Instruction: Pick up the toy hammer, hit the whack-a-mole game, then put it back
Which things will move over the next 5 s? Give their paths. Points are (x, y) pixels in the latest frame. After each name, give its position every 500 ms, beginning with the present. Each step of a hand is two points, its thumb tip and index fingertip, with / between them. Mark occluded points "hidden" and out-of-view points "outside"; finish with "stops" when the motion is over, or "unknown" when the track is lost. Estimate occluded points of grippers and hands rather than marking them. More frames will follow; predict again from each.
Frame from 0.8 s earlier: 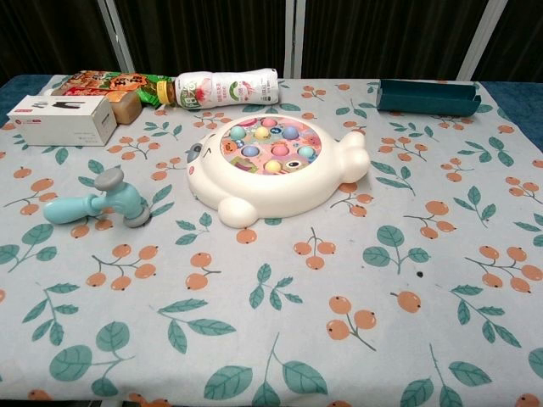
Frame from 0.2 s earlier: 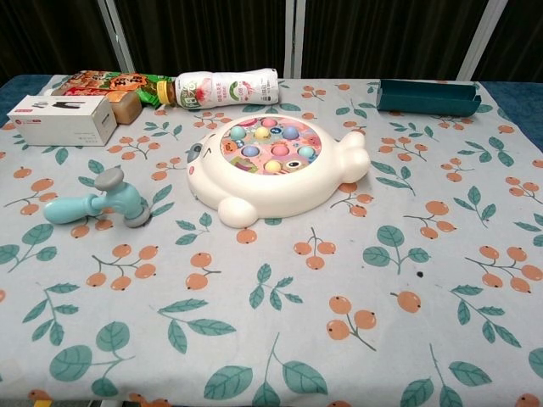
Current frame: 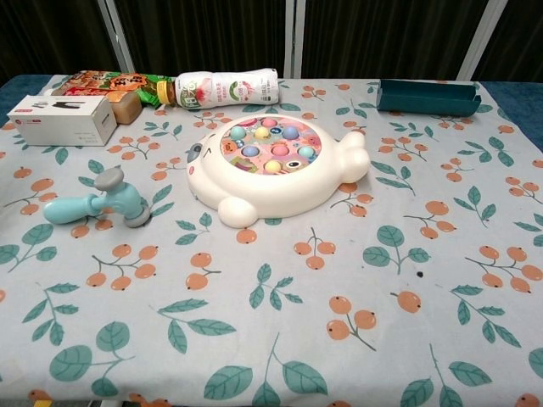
light blue toy hammer: (102, 203) (102, 203) (102, 203) (102, 203) (101, 202) (100, 202) (108, 174) (157, 121) (203, 101) (227, 123) (221, 123)
left robot hand: outside (63, 200)/(90, 150) (98, 215)/(112, 174) (101, 216)/(110, 179) (103, 215)/(108, 183) (103, 211)/(106, 185) (107, 185)/(111, 157) (159, 131)/(167, 105) (209, 110)/(220, 85) (235, 131)/(248, 107) (230, 131)/(243, 106)

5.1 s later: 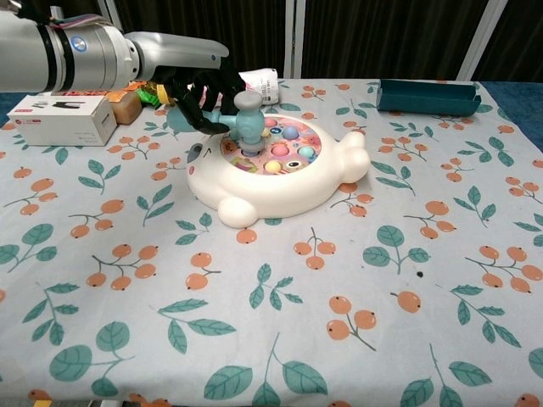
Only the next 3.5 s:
light blue toy hammer: (220, 121) (216, 115) (215, 116) (132, 125) (113, 168) (109, 160) (105, 167) (105, 169)
left robot hand: (228, 130)/(242, 104) (225, 124)/(238, 98) (223, 126)/(237, 99) (139, 133)/(146, 107) (118, 176)/(125, 150) (113, 172)/(126, 147) (107, 189)/(125, 145) (103, 185)/(131, 146)

